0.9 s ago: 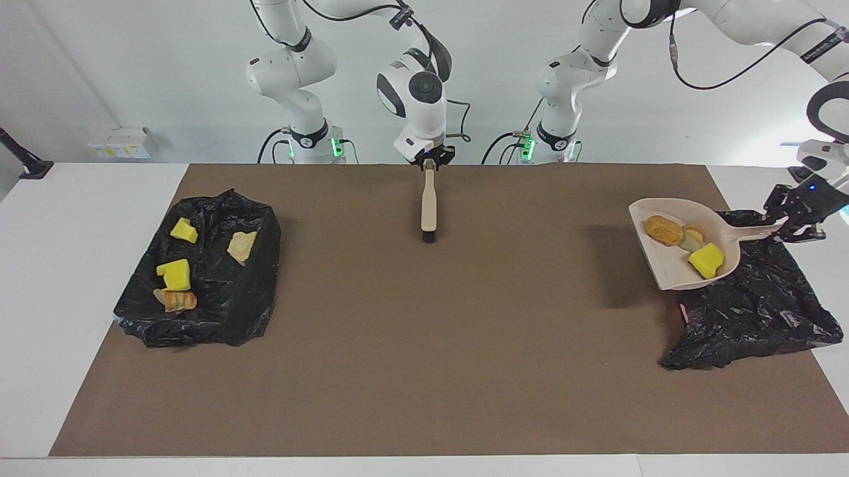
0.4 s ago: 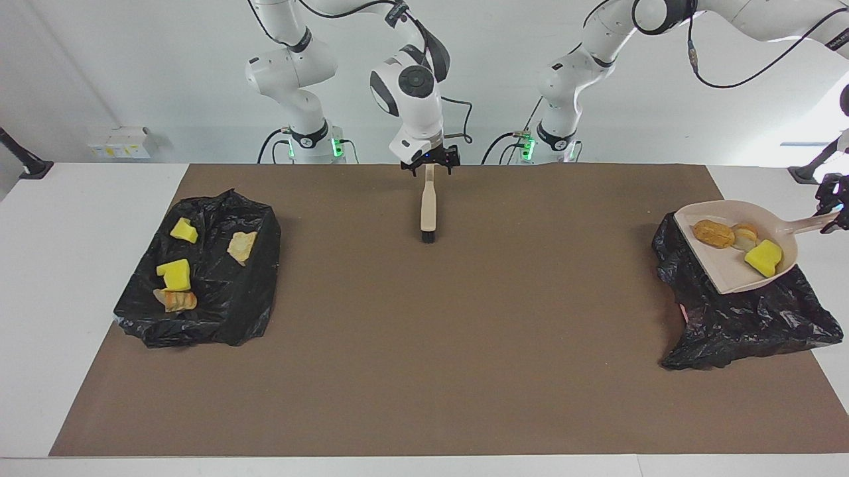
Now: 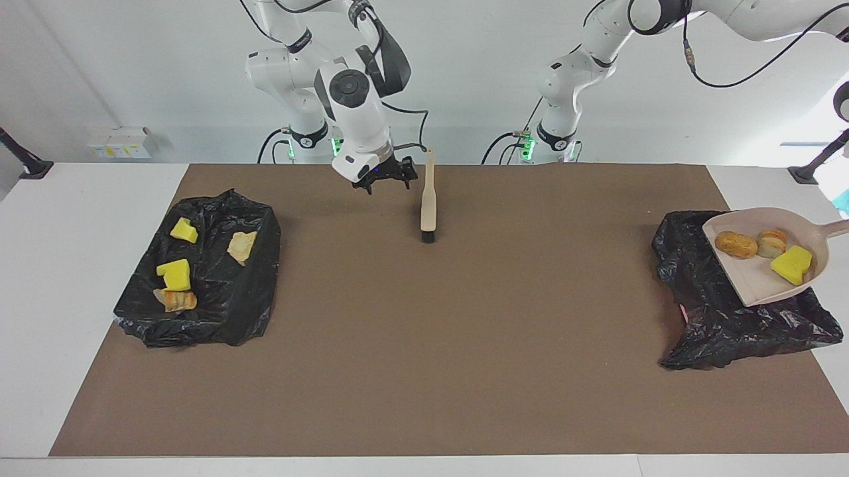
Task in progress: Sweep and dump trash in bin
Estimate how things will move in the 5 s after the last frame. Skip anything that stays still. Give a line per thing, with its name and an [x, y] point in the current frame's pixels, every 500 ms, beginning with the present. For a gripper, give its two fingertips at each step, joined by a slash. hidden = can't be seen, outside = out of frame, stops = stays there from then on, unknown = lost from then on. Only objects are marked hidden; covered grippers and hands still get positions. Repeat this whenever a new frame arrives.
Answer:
beige dustpan: [772, 253] [795, 261] [811, 255] [827, 249] [832, 244] [777, 251] [697, 254] [607, 263] [528, 276] [471, 291] [439, 299]
yellow sponge piece: [791, 264] [784, 273] [799, 268] [777, 277] [771, 279] hidden [773, 278] stops
golden brown bread roll: [736, 244] [716, 266] [708, 266] [707, 266] [707, 266] [707, 266] hidden [707, 266] stops
pale bread piece with orange crust: [771, 244] [745, 257] [726, 262] [723, 262] [723, 262] hidden [723, 262] stops
robot's left gripper: outside outside outside outside outside outside [782, 215]/[791, 226] [672, 217]/[680, 227] [569, 218]/[579, 225] [489, 228]/[501, 232] [445, 240]/[457, 242]
robot's right gripper: [372, 192]/[406, 187] [294, 204]/[330, 192] [246, 205]/[284, 195] [271, 187]/[311, 182] [231, 171]/[279, 169] [188, 155]/[238, 154] [184, 153]/[233, 152] [181, 153]/[230, 152] [190, 154]/[239, 152] stops

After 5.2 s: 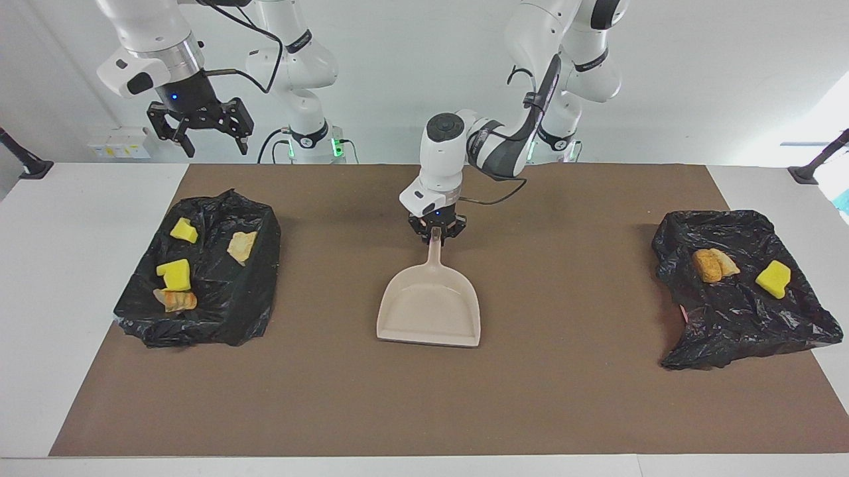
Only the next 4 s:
robot's left gripper: [431, 243]/[442, 244] [435, 252]/[466, 253] [490, 258]/[528, 255] [575, 256]/[617, 257] [642, 232]/[688, 234] [673, 199]/[719, 199] [667, 177]/[713, 177] [663, 177]/[708, 177] [657, 173]/[704, 175]

